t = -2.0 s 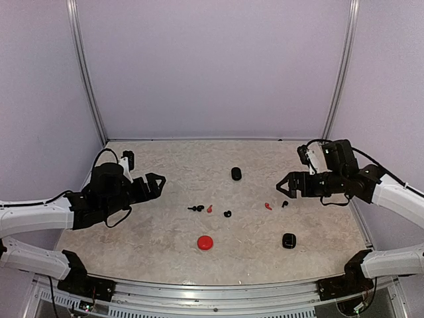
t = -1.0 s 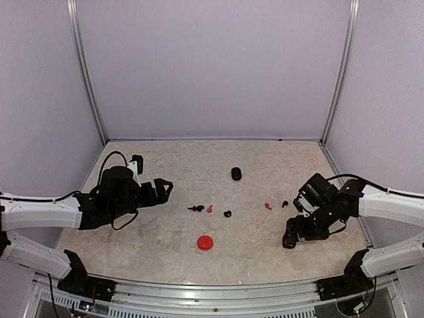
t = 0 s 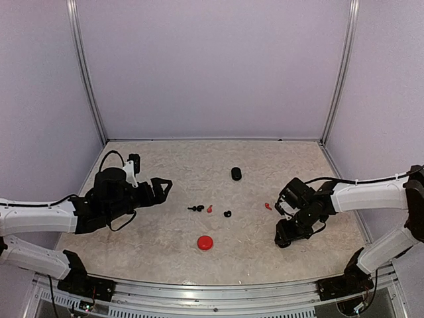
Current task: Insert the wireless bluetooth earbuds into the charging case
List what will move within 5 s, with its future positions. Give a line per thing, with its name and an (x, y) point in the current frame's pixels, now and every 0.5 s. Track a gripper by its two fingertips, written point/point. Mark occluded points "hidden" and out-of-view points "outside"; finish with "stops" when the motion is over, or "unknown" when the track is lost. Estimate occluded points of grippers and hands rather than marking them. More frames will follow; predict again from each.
black charging case with gold trim: (283, 240) (253, 221) (230, 216) (222, 223) (221, 224) (219, 222) (218, 221) (209, 219) (199, 220) stops
robot's left gripper: (150, 187)/(171, 183) (160, 192)/(175, 193) (200, 214)/(207, 219) (215, 222)/(220, 226) (219, 223)/(222, 225) (218, 218)/(223, 221) (220, 219)/(222, 220) (206, 215)/(207, 217) (193, 218)/(193, 224) stops
robot's right gripper: (276, 241)/(287, 238) (249, 224)/(258, 217) (226, 224)/(233, 210) (220, 229)/(225, 214) (221, 230)/(226, 215) (218, 227)/(223, 211) (217, 228)/(226, 205) (216, 240)/(227, 205) (223, 218)/(228, 191) (208, 223)/(208, 208) (200, 228)/(200, 217)

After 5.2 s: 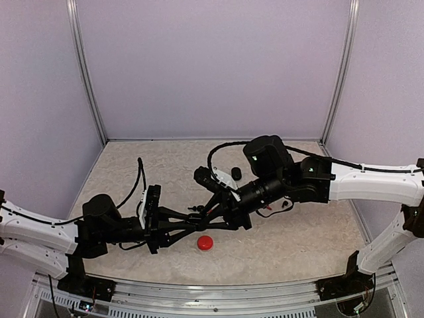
black charging case with gold trim: (197, 221) (195, 220) (192, 217) (191, 219) (191, 220) (191, 219) (191, 218) (191, 216) (184, 211) (173, 202) (170, 204)
robot's left gripper: (194, 220)/(194, 226) (191, 213)/(192, 227) (195, 218)/(196, 232) (198, 223)/(199, 233) (197, 221)/(199, 232) (197, 222)/(198, 230) (197, 221)/(197, 229) (196, 223)/(197, 231) (189, 219)/(190, 226) (178, 207)/(180, 212) (177, 212)/(179, 219)
robot's right gripper: (200, 226)/(200, 217) (199, 223)/(199, 217) (197, 220)/(197, 214) (197, 222)/(197, 216) (197, 223)/(196, 217) (196, 225)/(196, 214) (195, 220)/(195, 207) (198, 202)/(200, 191) (215, 188)/(220, 166) (244, 167)/(261, 158) (274, 193)/(292, 193)

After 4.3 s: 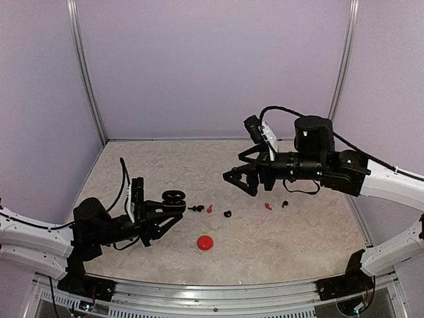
black charging case with gold trim: (174, 201) (171, 204) (169, 206) (168, 207) (166, 209) (161, 209) (159, 209) (158, 209) (157, 208) (153, 206) (153, 206)
black stemmed earbud: (285, 203) (285, 203) (285, 203) (284, 204) (285, 203) (286, 204) (284, 206) (274, 213) (253, 225) (248, 246) (248, 250)
robot's left gripper: (179, 208)/(181, 214) (177, 212)/(179, 218) (174, 212)/(176, 220) (173, 211)/(175, 219) (172, 214)/(174, 222) (167, 214)/(169, 221) (165, 213)/(167, 220) (164, 213)/(167, 220) (163, 212)/(165, 219) (160, 210)/(162, 217) (160, 210)/(162, 217)
robot's right gripper: (225, 175)/(241, 157) (268, 188)/(287, 187) (276, 201)/(292, 202) (275, 206)/(289, 207) (278, 204)/(291, 204) (279, 198)/(289, 195) (281, 205)/(286, 203) (274, 211)/(277, 210) (246, 225)/(250, 222) (243, 247)/(246, 244) (244, 251)/(249, 245)

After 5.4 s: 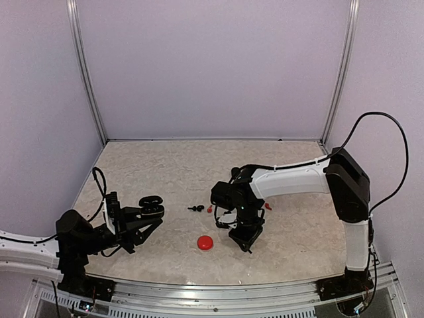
black charging case with gold trim: (152, 207) (152, 208) (153, 210) (155, 212) (156, 216) (158, 222) (164, 233) (167, 240) stops
black stemmed earbud: (248, 250) (243, 236) (230, 209) (214, 197) (195, 202) (179, 210) (172, 228) hidden hidden hidden hidden
robot's left gripper: (158, 211)/(160, 218) (157, 210)/(160, 217) (160, 212)/(162, 220) (160, 213)/(162, 221) (164, 219)/(165, 228) (166, 224)/(166, 234) (173, 235)/(173, 246) (176, 240)/(175, 251) stops
robot's right gripper: (245, 251)/(250, 245) (244, 249)/(247, 245) (226, 213)/(229, 210) (210, 183)/(212, 178) (191, 202)/(191, 195) (178, 217)/(176, 207) (173, 235)/(171, 224) (173, 244)/(170, 233) stops

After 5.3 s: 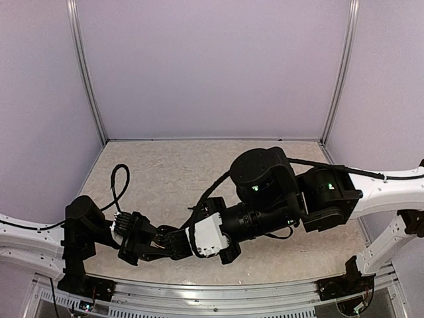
black charging case with gold trim: (165, 239) (168, 233) (172, 199) (161, 186) (156, 188) (154, 189) (154, 190) (155, 191) (154, 190) (150, 187) (144, 185)
black stemmed earbud: hidden (181, 298) (199, 313) (199, 313) hidden hidden hidden hidden hidden hidden (240, 262)
robot's left gripper: (177, 242)/(175, 253) (178, 242)/(175, 253) (175, 196)/(177, 202) (164, 193)/(167, 197) (159, 194)/(162, 199) (159, 195)/(161, 200) (160, 197)/(162, 201) (160, 197)/(163, 202) (159, 196)/(162, 201) (155, 193)/(157, 197) (151, 191)/(153, 195)
robot's right gripper: (176, 248)/(172, 236) (178, 250)/(173, 236) (192, 264)/(184, 231) (202, 297)/(192, 277) outside/(194, 308) outside/(194, 309) (201, 317)/(195, 308) (196, 312)/(194, 307) (209, 274)/(208, 270) (238, 263)/(239, 259) (239, 262)/(241, 254)

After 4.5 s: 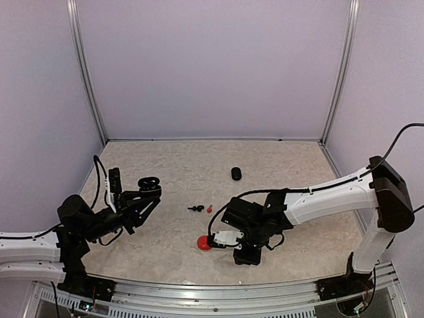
black stemmed earbud: hidden (240, 262) hidden hidden hidden hidden (170, 166) (163, 174) (161, 178) (161, 180) (159, 183)
robot's left gripper: (155, 193)/(158, 198) (151, 191)/(153, 195) (149, 190)/(152, 195) (149, 191)/(152, 196) (153, 193)/(156, 198) (156, 189)/(159, 194) (163, 188)/(166, 195) stops
robot's right gripper: (237, 262)/(238, 259) (239, 263)/(241, 254) (240, 264)/(242, 255) (241, 263)/(243, 258) (213, 229)/(214, 224) (186, 169)/(190, 164) (170, 165)/(173, 161) (163, 173)/(166, 170) (162, 176)/(165, 173) (162, 180)/(165, 176) (160, 183)/(164, 178)

